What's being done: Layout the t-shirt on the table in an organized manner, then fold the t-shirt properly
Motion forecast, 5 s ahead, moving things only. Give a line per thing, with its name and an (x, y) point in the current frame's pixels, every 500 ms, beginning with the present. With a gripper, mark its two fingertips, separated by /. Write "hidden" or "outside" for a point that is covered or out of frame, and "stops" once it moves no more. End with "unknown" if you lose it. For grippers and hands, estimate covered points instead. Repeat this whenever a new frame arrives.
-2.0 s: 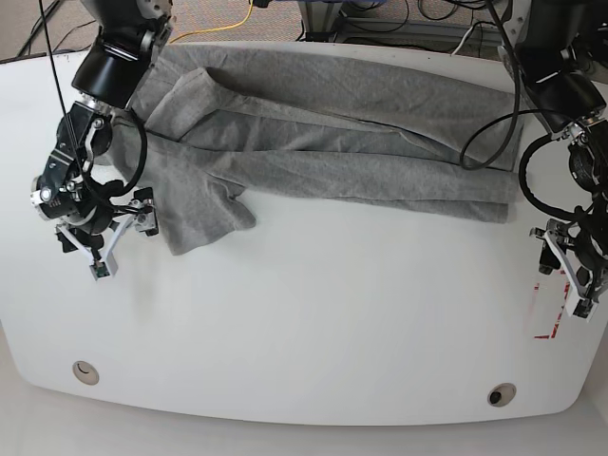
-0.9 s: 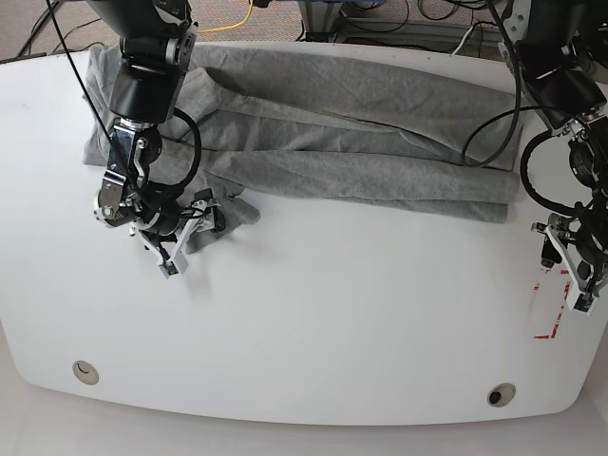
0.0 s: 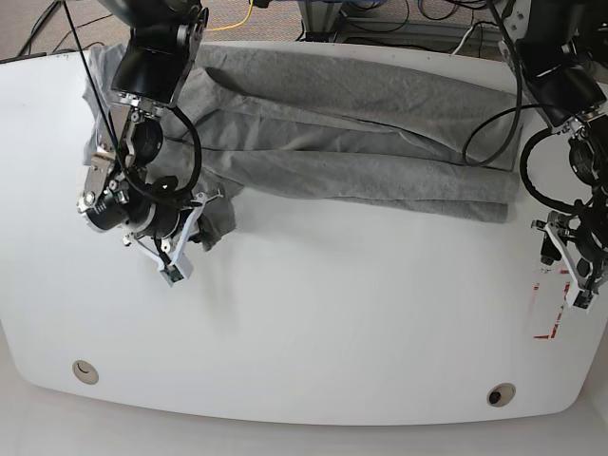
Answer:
grey t-shirt: (288, 134) (292, 129) (294, 127) (295, 126) (295, 126) (295, 126) (295, 126) (295, 126) (297, 140) (300, 169) (300, 170)
robot's left gripper: (574, 276)/(545, 266) (571, 269)/(542, 258) (568, 263)/(539, 252) (568, 262)/(540, 251) (552, 259)/(524, 245) (522, 235)/(494, 214) (521, 184)/(508, 176) (506, 159)/(494, 151) (501, 158)/(489, 151) (503, 180)/(491, 174) (517, 204)/(497, 194)
robot's right gripper: (205, 237)/(203, 238) (237, 185)/(235, 186) (257, 130)/(256, 132) (275, 91)/(270, 101) (275, 59)/(259, 97) (221, 122)/(207, 142) (195, 109)/(190, 113) (167, 115)/(162, 119) (165, 143)/(159, 147) (162, 173)/(156, 176) (162, 178)/(156, 181)

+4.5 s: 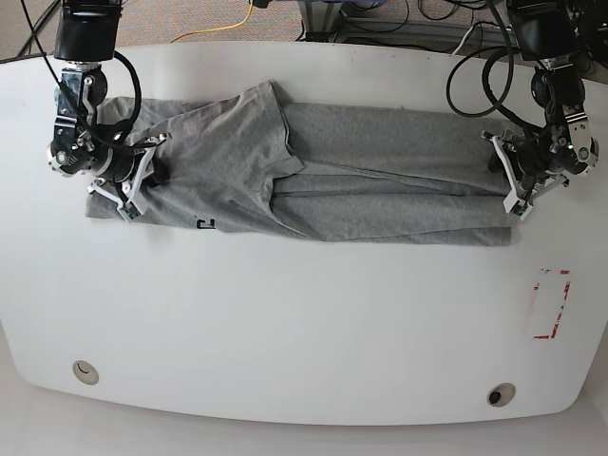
grey t-shirt: (300, 169) (300, 170) (300, 171) (300, 171) (300, 171) (300, 172) (302, 171) (297, 172) (278, 172) (263, 172) (261, 173)
robot's left gripper: (503, 180)/(491, 174) (517, 204)/(497, 194) (575, 212)/(546, 210) (543, 203)/(518, 205) (512, 207)/(487, 207) (488, 209)/(472, 207) (485, 201)/(481, 200) (458, 220)/(453, 217) (393, 217)/(389, 212) (329, 228)/(324, 224) (322, 228)/(316, 222)
robot's right gripper: (162, 173)/(156, 176) (162, 178)/(156, 181) (162, 179)/(156, 182) (161, 179)/(155, 182) (163, 179)/(157, 182) (163, 180)/(157, 182) (163, 180)/(157, 183) (163, 180)/(157, 183) (167, 182)/(161, 185) stops

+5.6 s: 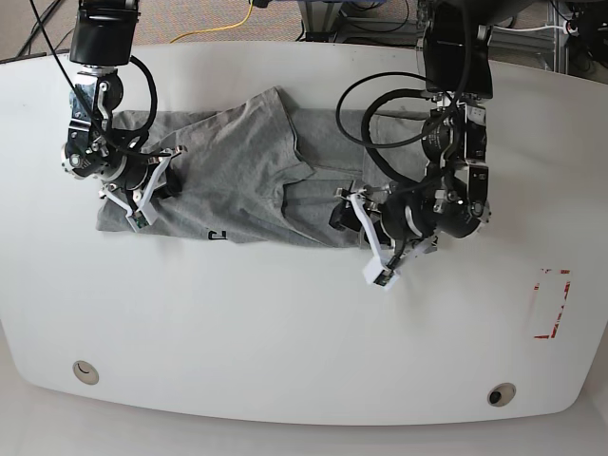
robot's left gripper: (363, 243)/(334, 230) (346, 235)/(316, 219) (365, 211)/(339, 193) (373, 215)/(348, 197) (380, 218)/(355, 200) (404, 224)/(378, 206) (413, 221)/(388, 202) (394, 217)/(392, 215) (382, 225)/(381, 223) (354, 213)/(352, 211) (334, 218)/(333, 216)

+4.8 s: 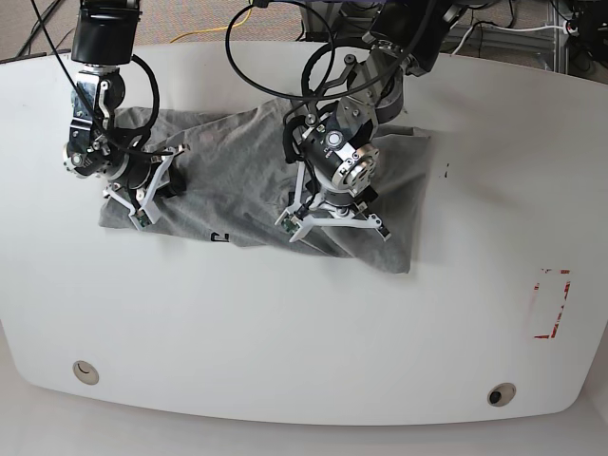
robot's left gripper: (337, 217)/(336, 215) (324, 211)/(322, 210) (314, 201)/(312, 200) (297, 201)/(295, 200) (295, 210)/(288, 202) (266, 233)/(239, 202) (360, 286)/(324, 271) (362, 261)/(330, 248) (353, 258)/(323, 247) (352, 287)/(319, 272) (350, 211)/(323, 189)

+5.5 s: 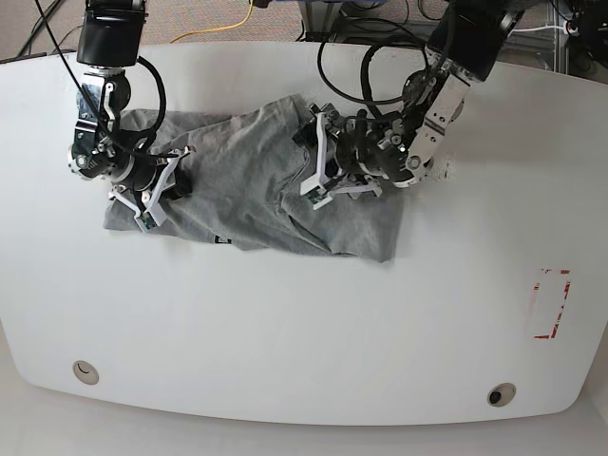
robot's left gripper: (321, 173)/(299, 147) (274, 160)/(257, 127) (330, 216)/(309, 184) (362, 215)/(358, 211) (392, 205)/(389, 202) (396, 199)/(392, 197) (399, 200)/(396, 198) stops
robot's right gripper: (188, 187)/(182, 189) (188, 187)/(182, 189) (188, 186)/(182, 189) (188, 186)/(183, 189) (189, 188)/(183, 191) (193, 207)/(147, 227) (103, 227)/(64, 221) (104, 198)/(80, 183) (123, 192)/(97, 179) (151, 196)/(125, 186) (151, 180)/(145, 179)

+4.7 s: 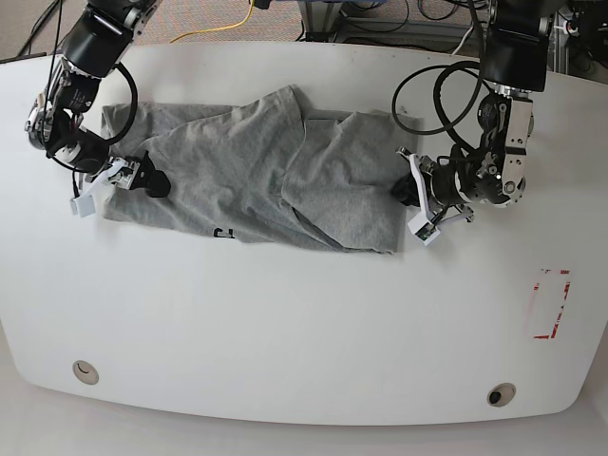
grey t-shirt: (261, 173) (263, 172) (250, 179) (238, 184) (230, 181) (232, 182) (233, 182) stops
robot's left gripper: (401, 201)/(397, 198) (395, 198)/(392, 195) (348, 194)/(345, 191) (306, 198)/(302, 194) (289, 197)/(285, 193) (289, 197)/(284, 193) (288, 197)/(284, 193) (295, 207)/(290, 203) (354, 259)/(348, 256) (426, 268)/(419, 266) (433, 254)/(427, 252)
robot's right gripper: (162, 196)/(135, 187) (148, 180)/(146, 179) (147, 207)/(145, 208) (195, 214)/(192, 216) (222, 207)/(220, 209) (230, 207)/(228, 209) (255, 202)/(243, 212) (270, 190)/(230, 227) (238, 192)/(197, 228) (243, 155)/(203, 188) (234, 169)/(193, 202)

